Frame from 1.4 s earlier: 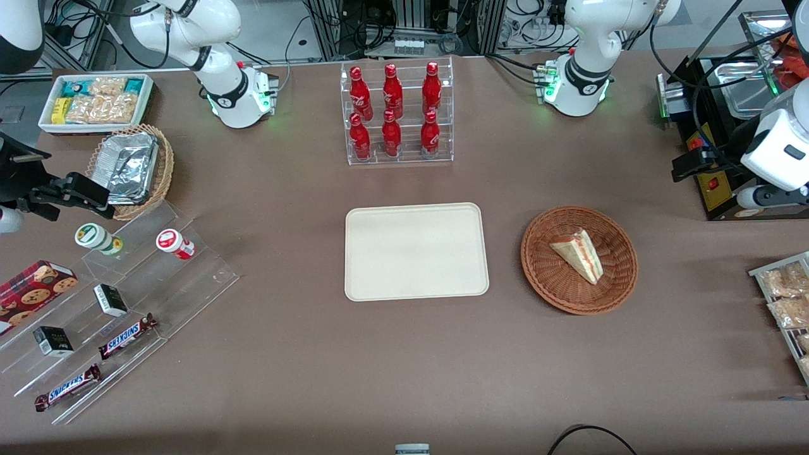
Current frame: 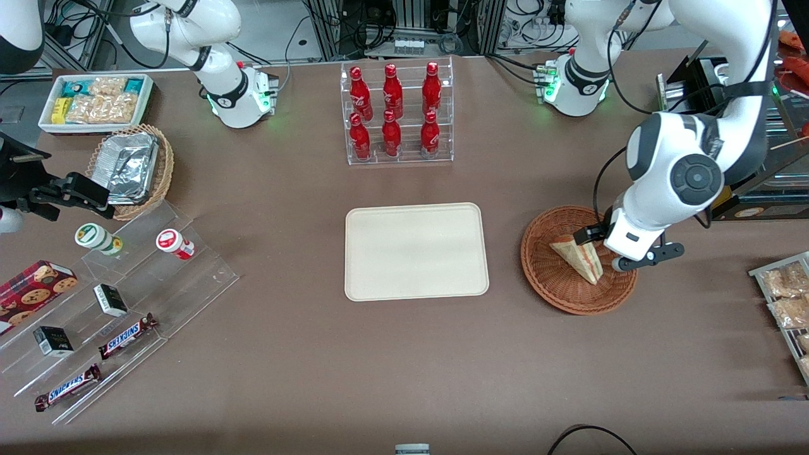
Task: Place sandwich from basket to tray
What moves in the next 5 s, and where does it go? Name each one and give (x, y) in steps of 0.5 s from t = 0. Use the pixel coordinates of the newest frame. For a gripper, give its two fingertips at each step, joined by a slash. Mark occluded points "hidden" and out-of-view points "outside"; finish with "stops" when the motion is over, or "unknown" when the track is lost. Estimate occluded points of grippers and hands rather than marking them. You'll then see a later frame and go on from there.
triangular sandwich: (579, 255) (579, 255) (579, 255) (579, 255) (581, 255) (579, 255) (544, 257) (481, 260) (430, 251) (412, 246) (411, 254)
gripper: (582, 241)/(619, 230) (571, 253)/(597, 231) (571, 249)/(591, 223) (567, 250)/(587, 225) (570, 248)/(579, 235) (585, 240)/(589, 234) (541, 243)/(546, 239) (471, 239)/(476, 238) (427, 231)/(432, 230) (409, 228)/(414, 227) (407, 237)/(412, 236)

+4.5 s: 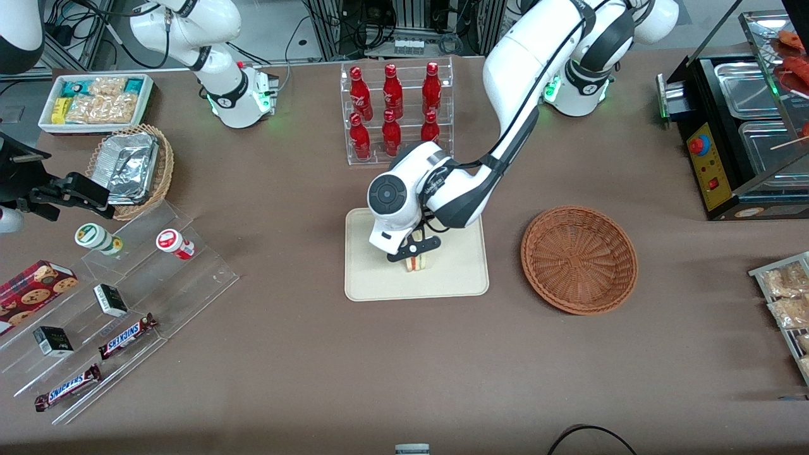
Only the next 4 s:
gripper: (409, 228)/(414, 227) (407, 237)/(412, 236) (400, 241)/(418, 234) (403, 245)/(436, 232) (426, 248)/(462, 232) (508, 254)/(549, 240) (576, 233)/(620, 222) (617, 201)/(665, 198) (652, 160)/(703, 159)

